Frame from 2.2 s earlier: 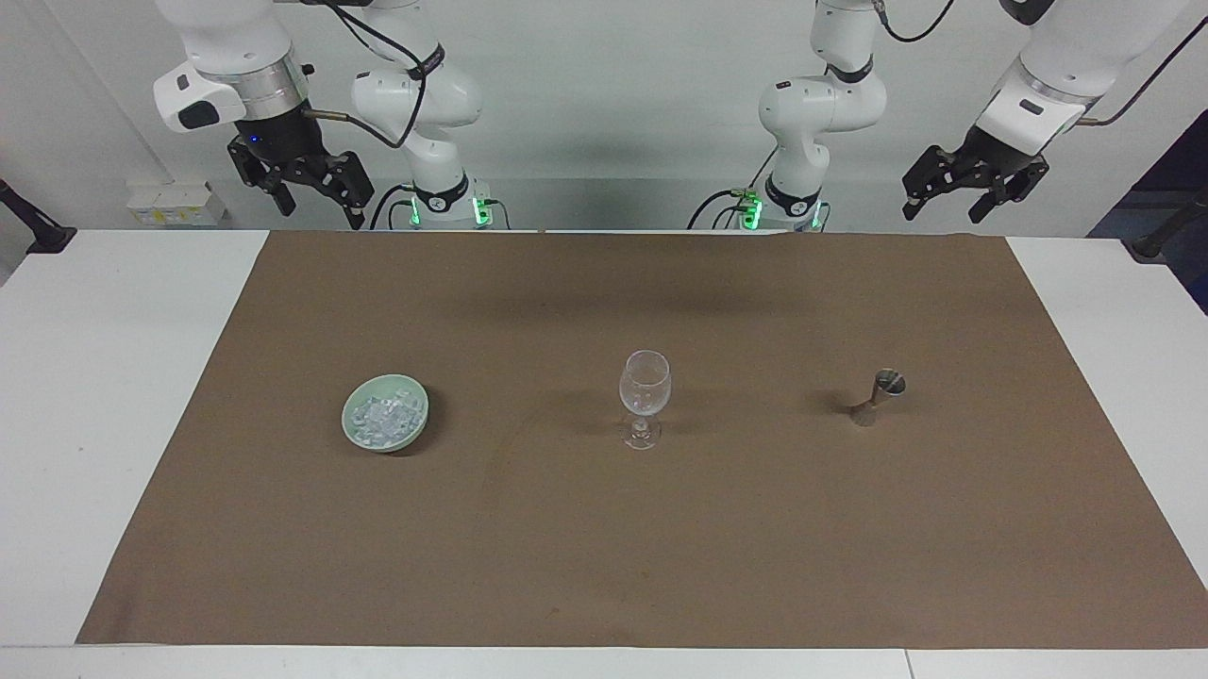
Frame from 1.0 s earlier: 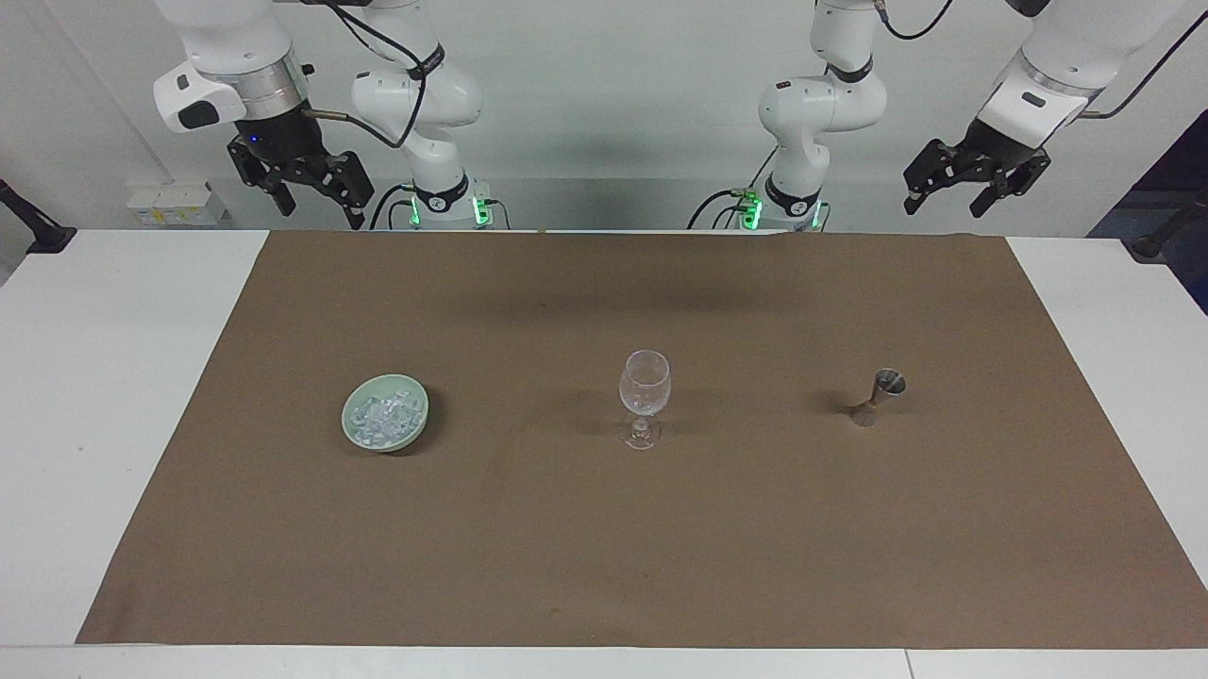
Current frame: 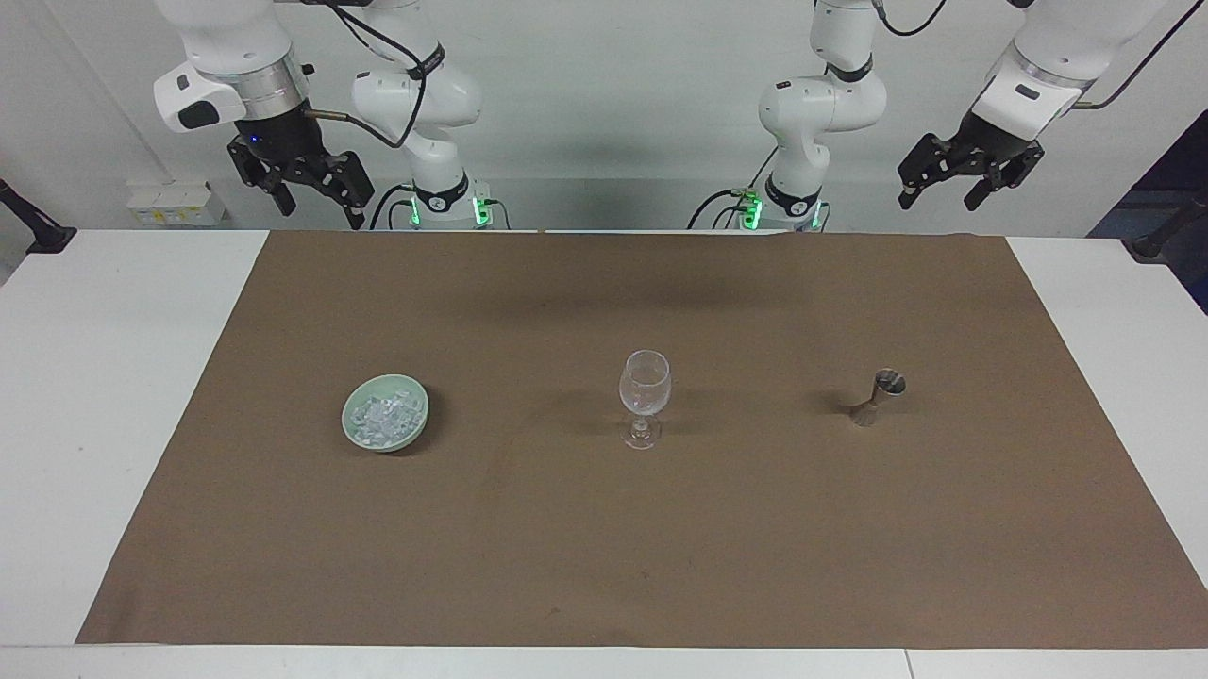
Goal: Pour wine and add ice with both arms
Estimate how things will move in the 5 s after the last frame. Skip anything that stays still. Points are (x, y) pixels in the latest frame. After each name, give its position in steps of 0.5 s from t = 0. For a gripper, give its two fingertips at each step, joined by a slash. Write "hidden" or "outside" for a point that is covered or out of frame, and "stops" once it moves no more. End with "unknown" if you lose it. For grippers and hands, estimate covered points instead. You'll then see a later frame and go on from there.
robot's left gripper: (901, 204)/(960, 201) (867, 214)/(914, 196) (869, 226)/(907, 201) (875, 232)/(906, 203) (920, 267)/(926, 231) (913, 313)/(915, 274) (929, 361)/(922, 317) (947, 392)/(930, 347) (943, 419)/(922, 372) (927, 427)/(907, 380) (918, 428)/(897, 381)

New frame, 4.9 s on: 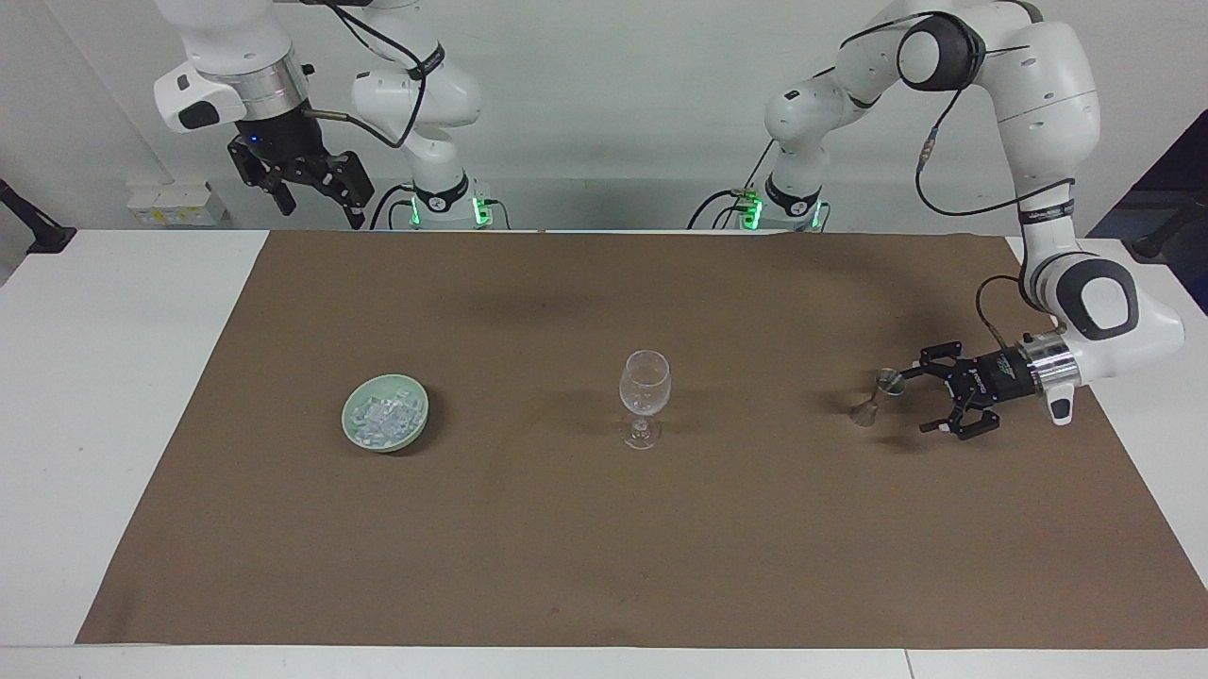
metal jigger: (876, 398) (876, 398) (876, 398) (876, 398) (876, 398) (876, 396) (876, 392) (873, 392) (871, 388) (862, 386) (850, 385)
robot's left gripper: (923, 428)/(901, 381) (903, 427)/(884, 380) (890, 425)/(873, 380) (882, 419)/(867, 378) (874, 413)/(863, 383) (870, 408)/(863, 389) (868, 404)/(864, 393) (869, 404)/(865, 393) (865, 400)/(860, 388) (851, 404)/(845, 391) (818, 401)/(812, 387)

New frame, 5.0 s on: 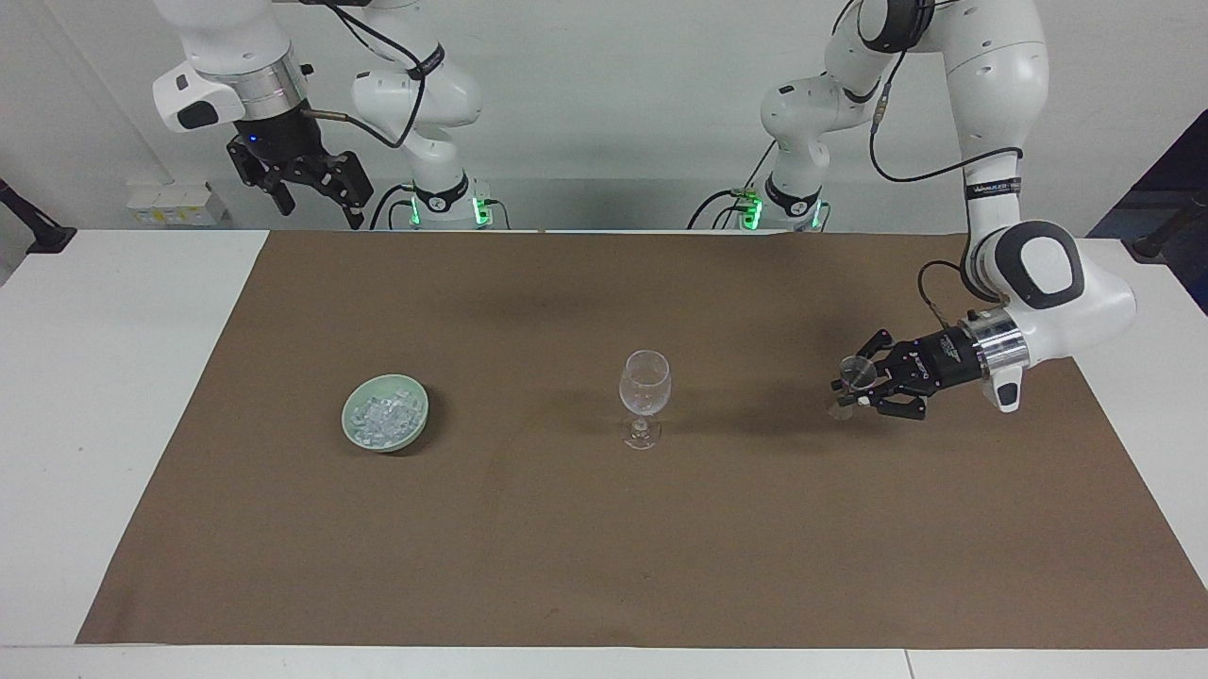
metal jigger: (849, 385) (784, 381) (743, 381) (705, 379) (686, 374) (685, 375) (687, 377) (687, 377) (681, 374) stops
robot's left gripper: (816, 400)/(810, 387) (778, 405)/(773, 392) (727, 405)/(722, 392) (689, 395)/(686, 382) (677, 391)/(675, 379) (683, 393)/(681, 382) (675, 392)/(675, 381) stops

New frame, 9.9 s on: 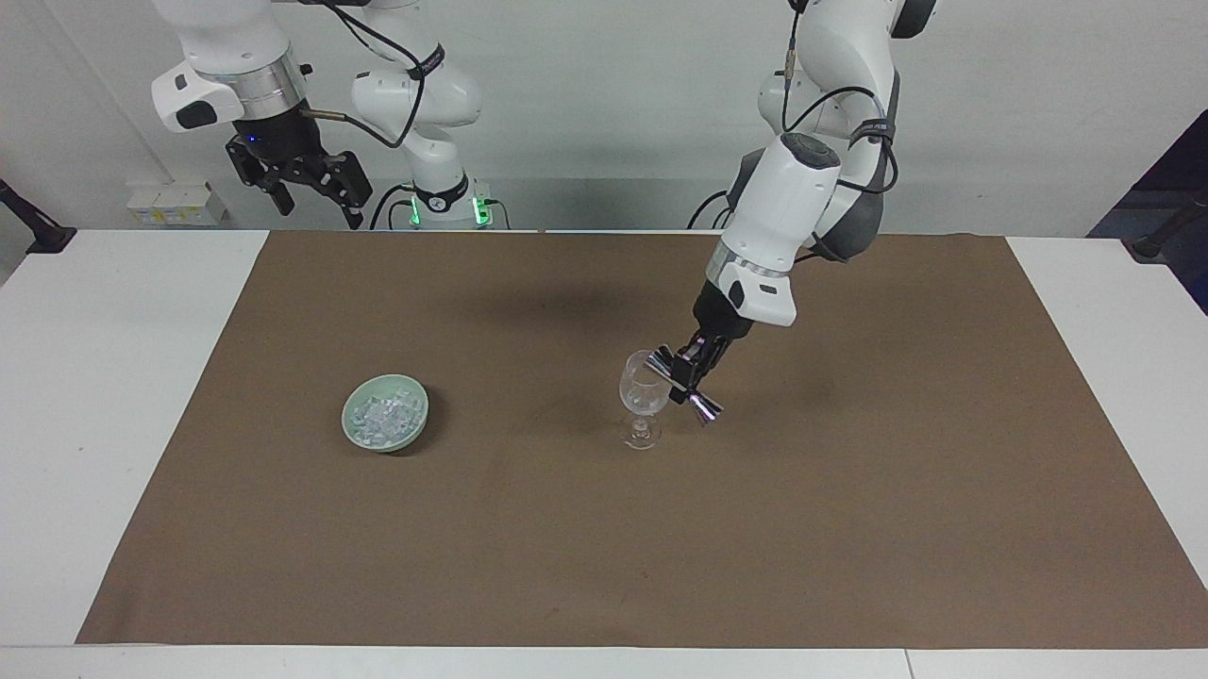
metal jigger: (683, 387) (680, 387) (678, 387) (679, 385) (680, 383) (681, 383) (679, 383) (679, 383) (679, 382) (678, 376) (710, 372)
robot's left gripper: (677, 401)/(684, 396) (673, 400)/(681, 394) (673, 399)/(681, 394) (674, 399)/(682, 394) (673, 397)/(682, 392) (676, 397)/(685, 393) (672, 395)/(681, 391) (673, 396)/(683, 392) (672, 394)/(681, 390) (667, 390)/(674, 385) (699, 386)/(700, 376)
robot's right gripper: (291, 210)/(355, 223) (291, 210)/(355, 223) (290, 211)/(354, 224) (290, 212)/(354, 225) (289, 213)/(353, 225) (289, 213)/(353, 225) (289, 213)/(353, 225) (286, 212)/(350, 226) (271, 212)/(334, 227) (265, 223)/(328, 237) (269, 232)/(332, 245)

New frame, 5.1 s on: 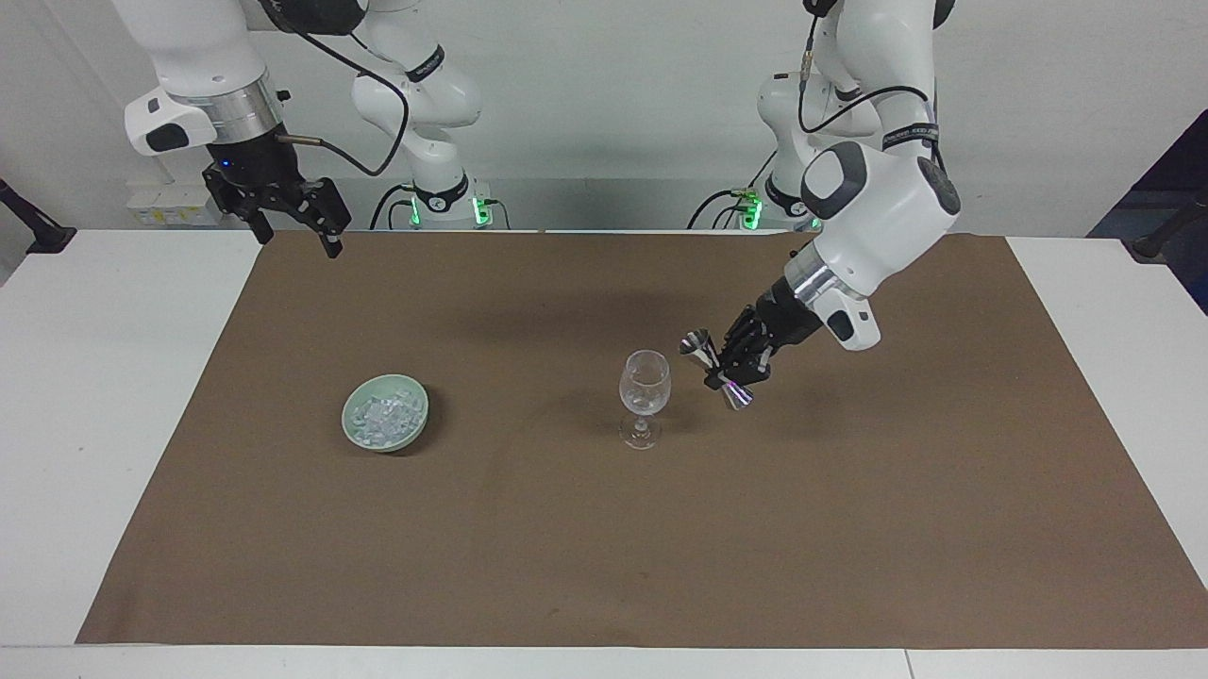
metal jigger: (717, 372) (771, 372) (811, 380) (869, 393) (900, 397) (898, 407) (882, 404) stops
ice cube: (374, 415) (374, 415) (374, 415) (374, 415) (374, 415) (374, 415) (374, 415) (373, 415) (363, 401) (348, 378) (340, 331)
robot's left gripper: (710, 386)/(711, 376) (768, 390)/(764, 378) (804, 402)/(797, 390) (863, 414)/(853, 401) (900, 416)/(889, 404) (887, 426)/(877, 414) (876, 422)/(867, 411) stops
robot's right gripper: (270, 239)/(334, 252) (286, 306)/(348, 317) (306, 344)/(364, 354) (309, 365)/(367, 371) (328, 390)/(383, 395) (349, 405)/(396, 408) (359, 413)/(397, 415) (371, 416)/(383, 416) (355, 412)/(368, 413) (341, 382)/(356, 383) (335, 328)/(350, 329)

